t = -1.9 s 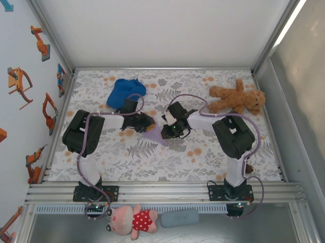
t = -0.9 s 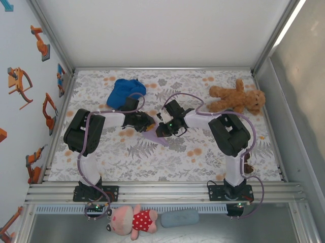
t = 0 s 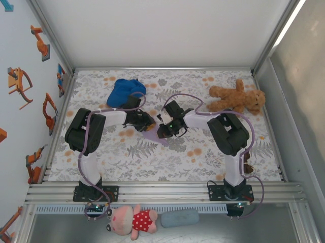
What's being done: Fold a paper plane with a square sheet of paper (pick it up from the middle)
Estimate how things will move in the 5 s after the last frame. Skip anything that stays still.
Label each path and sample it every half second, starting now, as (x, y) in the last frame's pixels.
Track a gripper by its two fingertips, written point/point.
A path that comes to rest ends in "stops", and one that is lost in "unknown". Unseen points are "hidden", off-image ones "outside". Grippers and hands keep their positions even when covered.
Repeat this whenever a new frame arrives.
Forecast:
robot's left gripper: (153, 127)/(155, 125) (152, 127)/(154, 125) (152, 127)/(154, 125) (152, 127)/(154, 125) (152, 127)/(154, 125) (151, 125)/(153, 123) (156, 129)/(158, 128) (155, 130)/(157, 129) (146, 124)/(148, 123) (131, 117)/(133, 115) (131, 117)/(136, 112)
robot's right gripper: (158, 137)/(158, 137) (162, 140)/(162, 140) (165, 143)/(166, 143) (170, 146)/(171, 145) (163, 137)/(163, 137) (163, 139)/(163, 139) (163, 140)/(164, 140) (164, 140)/(164, 140) (164, 140)/(164, 140) (164, 139)/(164, 139) (157, 123)/(162, 123)

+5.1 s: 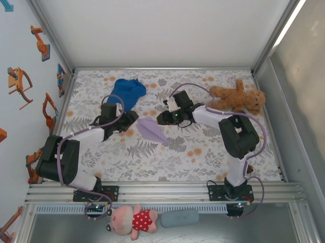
purple paper sheet: (151, 131) (151, 131) (150, 125) (151, 118) (151, 111) (150, 106) (141, 107) (132, 109) (129, 112) (136, 117) (142, 116)
robot's left gripper: (132, 122)/(138, 117) (135, 124)/(140, 118) (138, 117)/(143, 112) (150, 115)/(154, 110) (154, 112)/(157, 108) (155, 111)/(156, 109) (154, 111)/(154, 110) (142, 109)/(143, 109) (134, 120)/(134, 120) (139, 126)/(140, 127) (140, 126)/(144, 128)
robot's right gripper: (157, 122)/(161, 122) (155, 125)/(156, 125) (155, 116)/(155, 116) (155, 106)/(155, 106) (155, 101)/(155, 101) (157, 101)/(157, 101) (161, 102)/(164, 104) (180, 104)/(186, 105) (194, 108)/(200, 110) stops

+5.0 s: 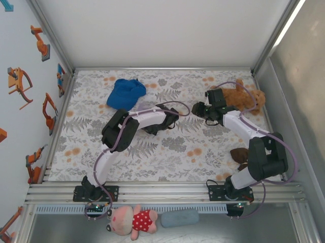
purple paper sheet: (142, 116) (144, 122) (146, 124) (147, 123) (150, 124) (153, 124) (158, 124) stops
robot's left gripper: (140, 126)/(143, 128) (153, 129)/(160, 131) (145, 128)/(154, 127) (136, 124)/(146, 121) (134, 124)/(144, 119) (141, 124)/(148, 119) (153, 128)/(159, 123) (153, 128)/(158, 122) (154, 127)/(158, 122) (154, 127)/(159, 121) (152, 126)/(160, 124)
robot's right gripper: (194, 110)/(199, 112) (194, 110)/(199, 112) (192, 109)/(198, 112) (191, 110)/(196, 113) (188, 112)/(192, 115) (183, 114)/(187, 117) (170, 124)/(174, 128) (166, 127)/(170, 130) (164, 124)/(166, 126) (164, 124)/(164, 124) (164, 124)/(164, 124)

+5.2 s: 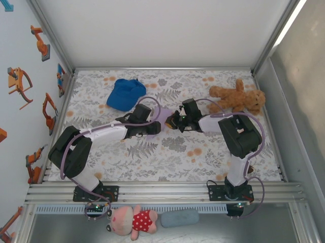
purple paper sheet: (159, 121) (160, 121) (160, 121) (160, 123) (160, 124) (162, 125) (164, 126) stops
robot's left gripper: (151, 127)/(159, 128) (154, 127)/(162, 131) (155, 128)/(160, 131) (158, 129)/(160, 130) (157, 131)/(158, 132) (162, 131)/(163, 131) (166, 130)/(166, 130) (168, 130)/(168, 130) (167, 132)/(168, 131) (166, 132)/(168, 131) (163, 133)/(167, 131)
robot's right gripper: (165, 123)/(165, 123) (165, 122)/(165, 122) (165, 122)/(165, 122) (165, 121)/(165, 122) (170, 116)/(174, 122) (172, 118)/(179, 122) (168, 118)/(176, 121) (168, 120)/(176, 122) stops

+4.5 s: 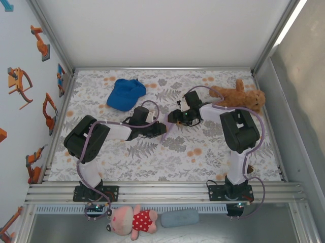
robot's left gripper: (166, 132)/(168, 131) (163, 133)/(167, 131) (159, 134)/(165, 132) (160, 135)/(165, 134) (160, 135)/(164, 134) (160, 135)/(163, 134) (159, 134)/(166, 133) (159, 136)/(167, 136) (159, 136)/(165, 136) (158, 136)/(162, 136) (158, 136)/(161, 136)

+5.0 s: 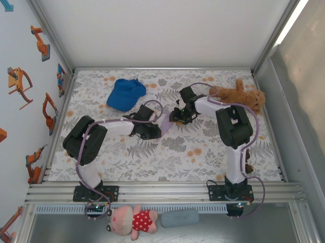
robot's left gripper: (158, 136)/(161, 136) (158, 136)/(160, 136) (158, 137)/(160, 136) (158, 137)/(160, 136) (158, 137)/(160, 136) (158, 137)/(159, 136) (158, 137)/(159, 136) (158, 136)/(159, 136) (161, 127)/(163, 126) (165, 131)/(165, 131) (164, 132)/(164, 132)
robot's right gripper: (171, 123)/(176, 124) (171, 122)/(176, 124) (173, 117)/(179, 118) (165, 121)/(167, 121) (165, 123)/(166, 123) (166, 122)/(168, 122) stops

